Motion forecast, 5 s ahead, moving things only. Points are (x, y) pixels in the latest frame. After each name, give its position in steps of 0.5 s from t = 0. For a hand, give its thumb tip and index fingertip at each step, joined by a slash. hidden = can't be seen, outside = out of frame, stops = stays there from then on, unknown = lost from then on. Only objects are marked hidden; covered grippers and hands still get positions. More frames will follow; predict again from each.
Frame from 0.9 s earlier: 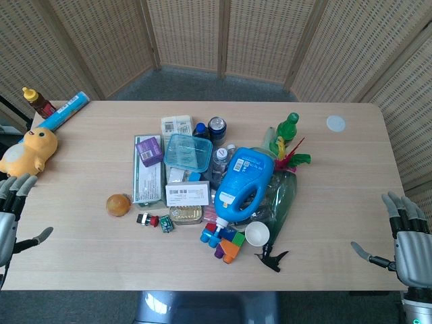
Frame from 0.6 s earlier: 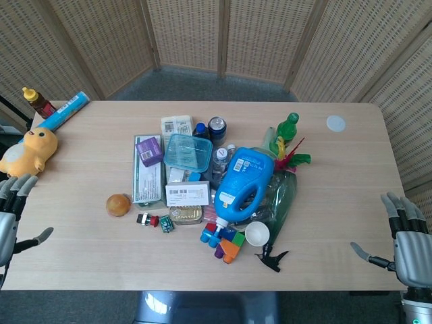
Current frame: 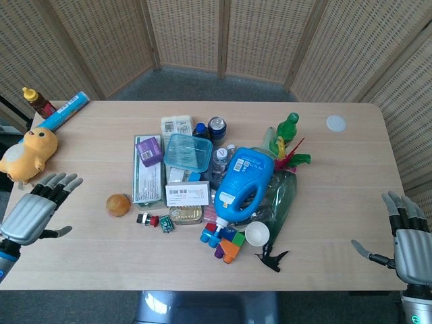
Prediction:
round brown bun: (118, 205) (118, 205) (118, 205) (118, 205) (118, 205) (118, 205) (118, 205) (119, 203) (118, 205) (121, 185) (126, 153)
left hand: (71, 227)/(82, 180) (66, 224)/(86, 178) (76, 234)/(97, 191) (98, 229)/(117, 189) (111, 223)/(128, 185) (114, 220)/(130, 181) (115, 219)/(131, 179) (119, 217)/(130, 189) (117, 218)/(130, 191) (121, 199)/(131, 173) (125, 167)/(136, 139)
right hand: (352, 240)/(383, 194) (348, 241)/(378, 194) (342, 239)/(370, 192) (339, 239)/(365, 192) (338, 239)/(365, 192) (340, 238)/(366, 192) (340, 238)/(367, 192) (341, 238)/(367, 192) (340, 238)/(366, 192) stops

